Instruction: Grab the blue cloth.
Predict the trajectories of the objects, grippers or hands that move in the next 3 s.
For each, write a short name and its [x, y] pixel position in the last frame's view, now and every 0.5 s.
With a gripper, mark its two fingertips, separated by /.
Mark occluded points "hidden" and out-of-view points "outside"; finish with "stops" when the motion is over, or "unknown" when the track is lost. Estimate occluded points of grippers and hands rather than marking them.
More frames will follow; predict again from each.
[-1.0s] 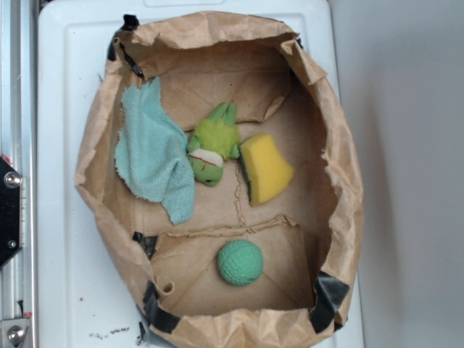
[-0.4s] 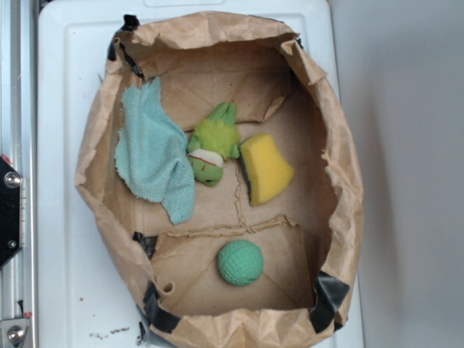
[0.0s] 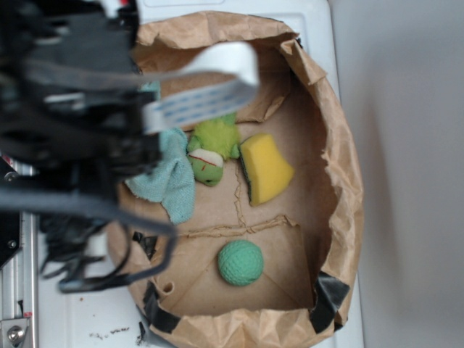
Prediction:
light blue cloth: [154, 150] [154, 150] [154, 150] [156, 153] [158, 158] [161, 164] [162, 167]
robot's right gripper: [120, 99]/[121, 197] [208, 78]/[213, 160] [213, 112]/[213, 181] [221, 142]/[217, 203] [225, 161]/[222, 190] [227, 161]/[225, 182] [232, 145]/[231, 169]

